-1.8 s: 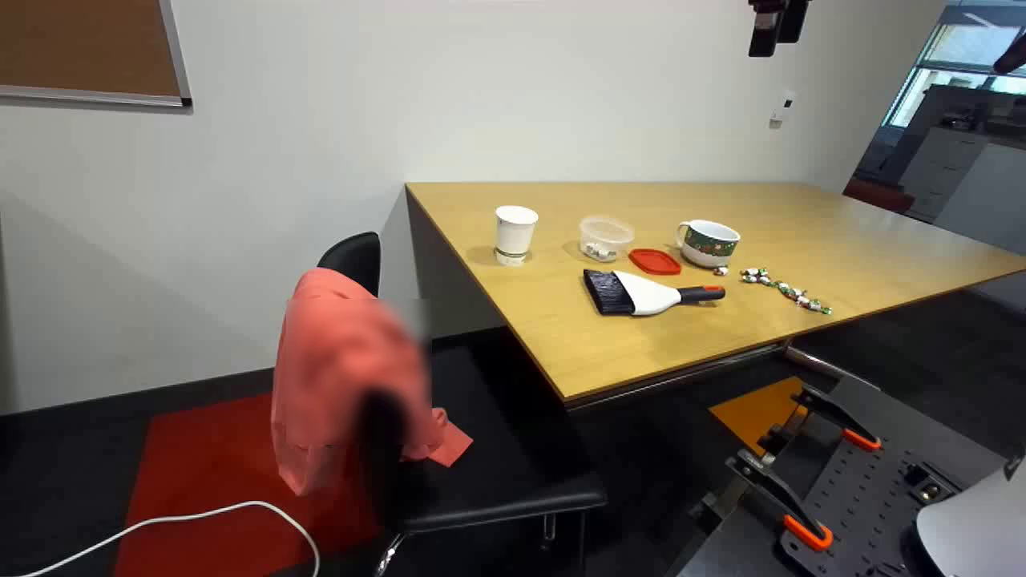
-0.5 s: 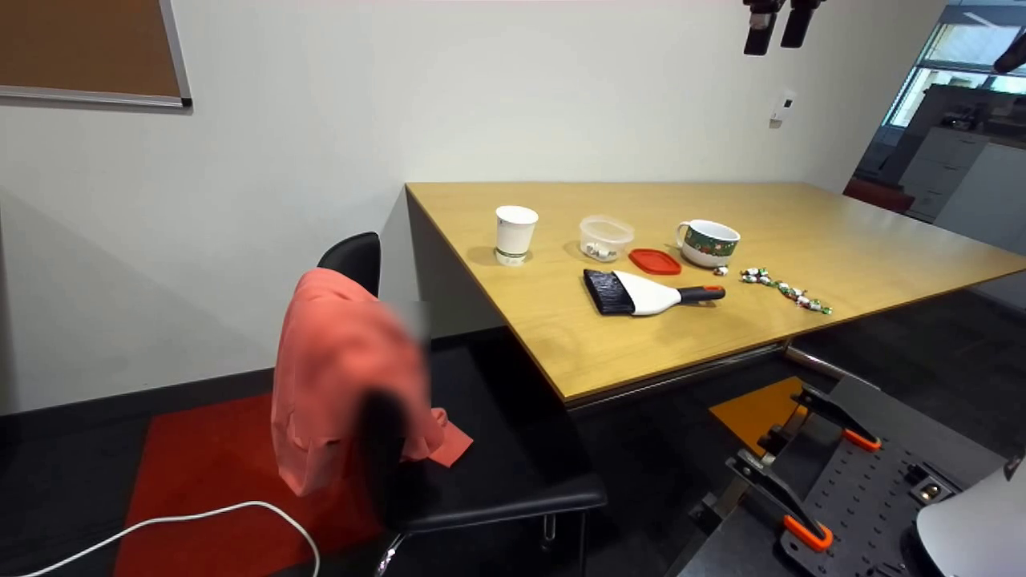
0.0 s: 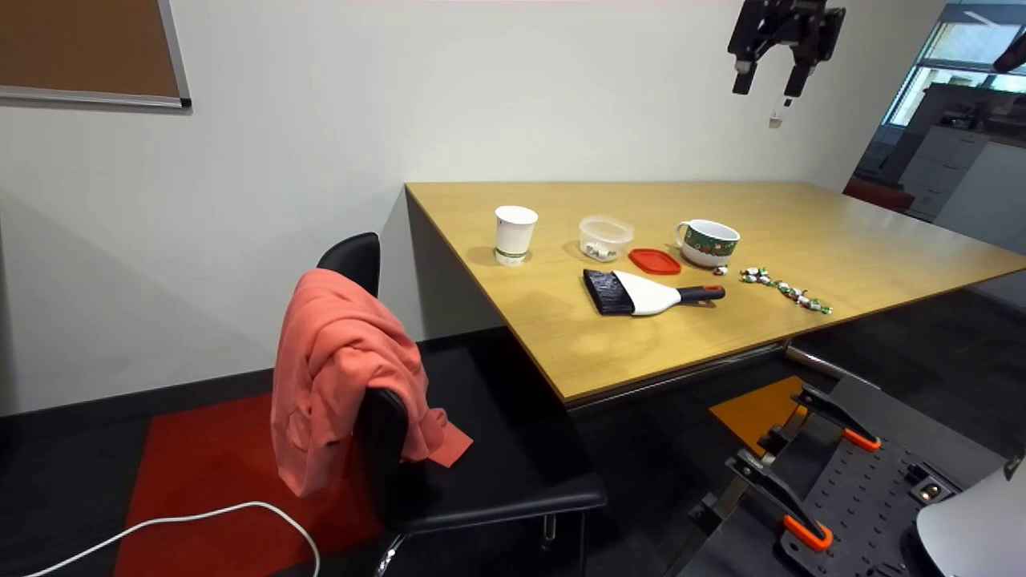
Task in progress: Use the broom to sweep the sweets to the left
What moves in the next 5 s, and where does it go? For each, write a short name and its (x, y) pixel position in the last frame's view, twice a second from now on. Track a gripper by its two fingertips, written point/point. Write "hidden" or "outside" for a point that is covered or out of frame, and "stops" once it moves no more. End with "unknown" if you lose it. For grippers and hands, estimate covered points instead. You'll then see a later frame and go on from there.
gripper: (787, 96)/(741, 93) (785, 159)/(733, 149) (787, 169)/(735, 156) (776, 193)/(727, 172) (748, 241)/(710, 214) (731, 274)/(698, 248) (729, 275)/(696, 249) (718, 290)/(693, 263) (721, 302)/(697, 276) (720, 306)/(696, 280) (715, 311)/(693, 285)

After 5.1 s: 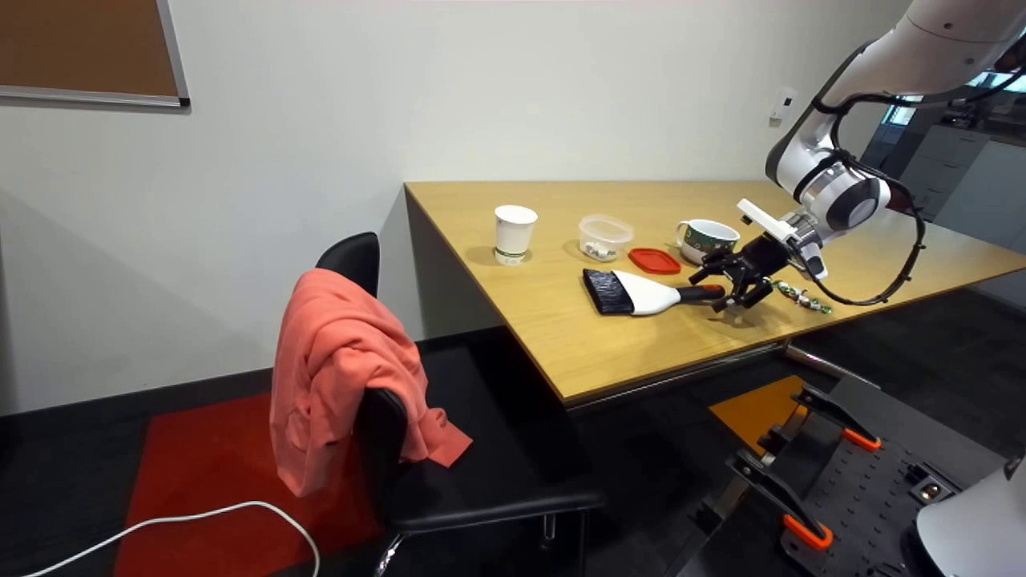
white and black hand broom: (648, 293) (648, 293) (648, 293) (648, 293) (648, 291) (655, 268) (667, 239) (679, 222) (686, 204) (693, 186) (704, 175)
gripper: (715, 311)/(693, 285) (712, 314)/(691, 289) (707, 317)/(687, 292) (696, 310)/(686, 297) (694, 308)/(686, 297) (703, 283)/(694, 271) (719, 246)/(711, 236) (726, 245)/(718, 235) (717, 230)/(712, 222) (724, 206)/(727, 201) (734, 196)/(740, 192)

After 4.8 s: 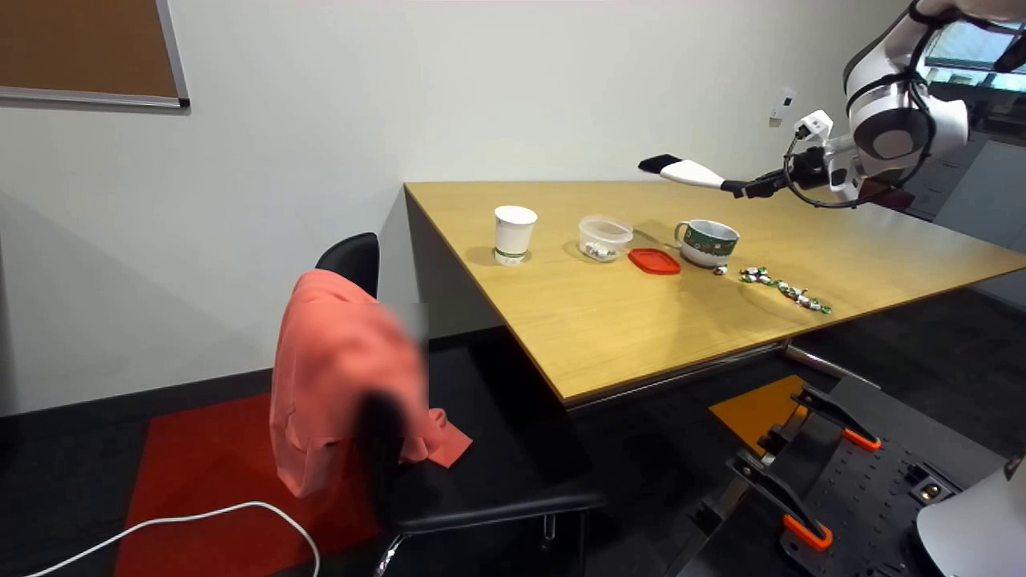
white and black hand broom: (697, 175) (714, 176) (731, 177) (745, 182) (750, 204) (759, 226) (782, 249) (781, 259) (775, 262) (770, 266) (766, 270)
gripper: (734, 197)/(739, 193) (734, 198)/(740, 194) (742, 197)/(751, 198) (770, 196)/(784, 199) (773, 203)/(788, 205) (775, 237)/(790, 242) (799, 243)/(816, 250) (796, 252)/(813, 259) (793, 255)/(810, 262) (781, 264)/(797, 273) (787, 269)/(803, 278)

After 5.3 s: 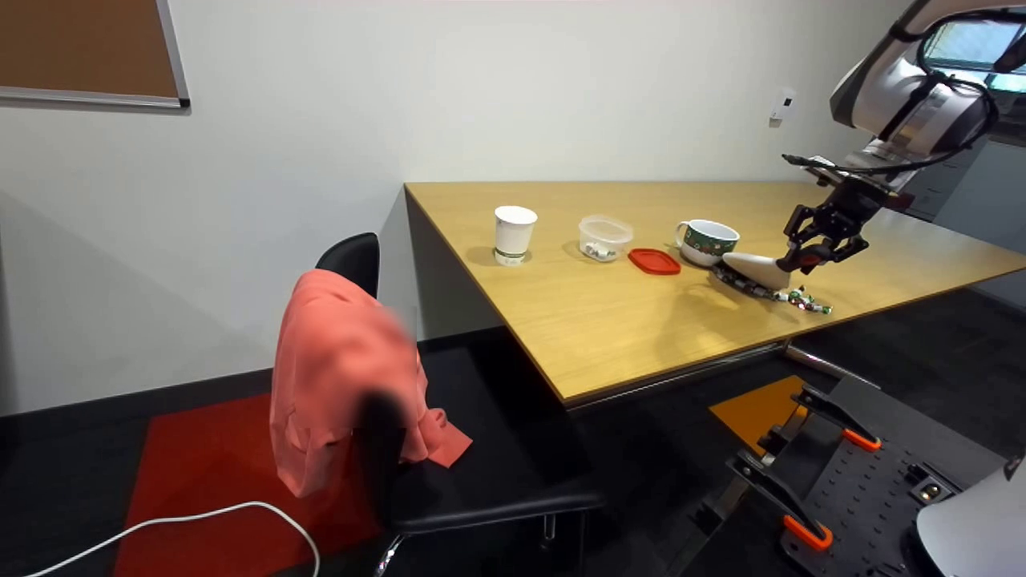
white and black hand broom: (763, 271) (772, 258) (805, 232) (830, 252) (826, 260) (824, 270) (821, 285) (807, 290) (778, 288) (752, 287) (732, 287)
group of wrapped sweets: (774, 290) (774, 290) (774, 290) (774, 290) (774, 290) (774, 290) (774, 290) (768, 290) (754, 290) (737, 291) (720, 293)
gripper: (787, 263)/(804, 273) (798, 242)/(816, 249) (816, 226)/(836, 232) (836, 245)/(857, 252) (832, 251)/(853, 258) (826, 261)/(846, 270) (821, 273)/(841, 284) (804, 284)/(823, 295) (775, 286)/(793, 297) (757, 284)/(775, 295) (743, 284)/(763, 293)

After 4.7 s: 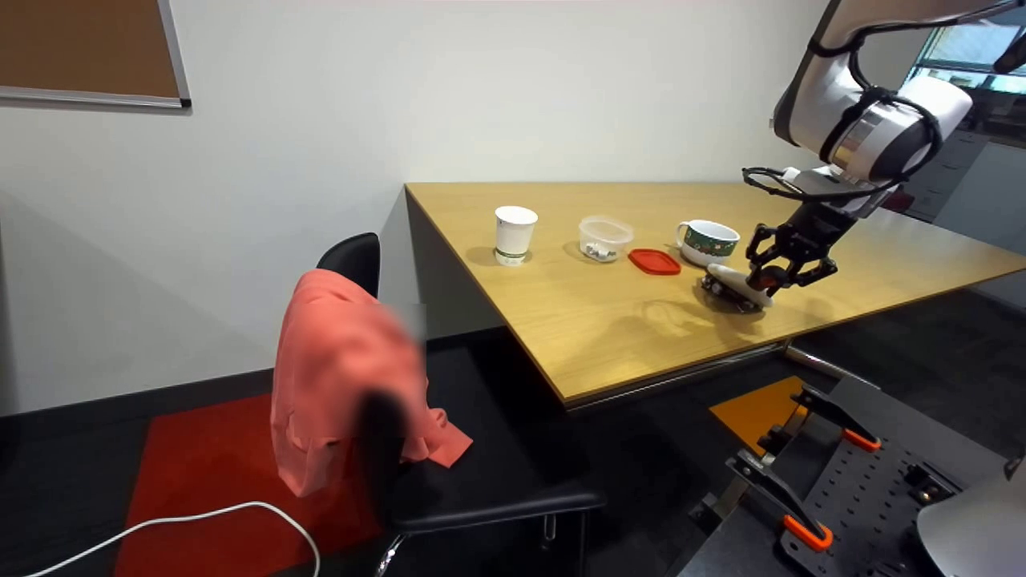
white and black hand broom: (742, 287) (723, 287) (756, 261) (770, 258) (774, 264) (767, 267) (750, 266) (735, 266) (705, 266) (689, 259) (715, 239)
group of wrapped sweets: (729, 292) (711, 295) (710, 295) (710, 295) (710, 295) (709, 296) (709, 297) (707, 297) (699, 297) (691, 297) (690, 297)
gripper: (751, 283)/(770, 294) (738, 284)/(758, 293) (769, 255)/(790, 262) (801, 245)/(823, 253) (801, 248)/(821, 257) (780, 248)/(799, 258) (763, 246)/(781, 255) (752, 249)/(771, 256) (720, 250)/(739, 255) (700, 237)/(719, 241) (716, 205)/(736, 209)

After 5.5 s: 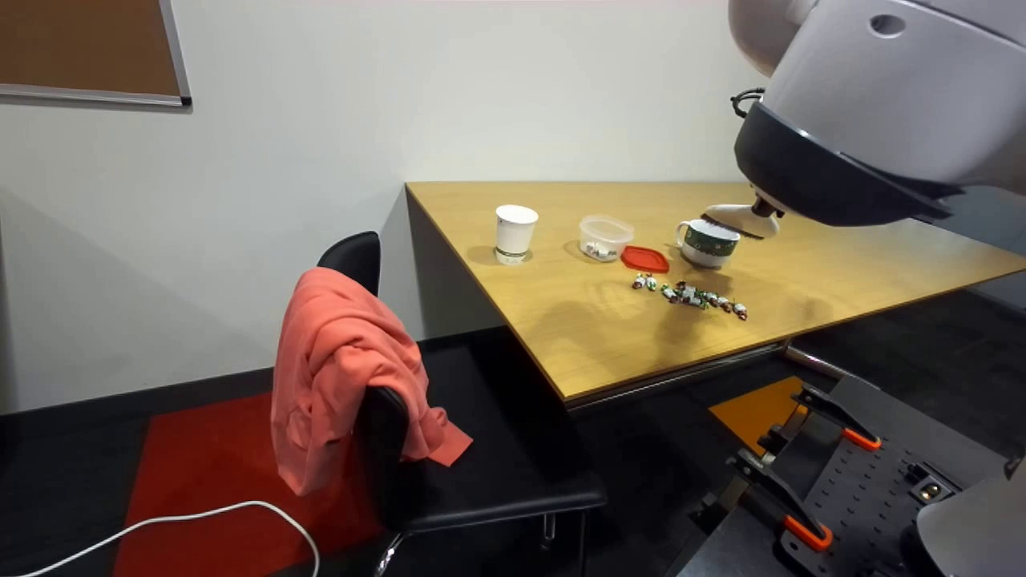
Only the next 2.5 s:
white and black hand broom: (744, 218) (780, 235) (799, 252) (775, 270) (770, 275) (766, 279)
gripper: (760, 208)/(780, 213) (812, 229)/(834, 234) (791, 252)/(810, 260) (763, 269)/(781, 277) (750, 267)/(779, 278) (761, 235)/(805, 249)

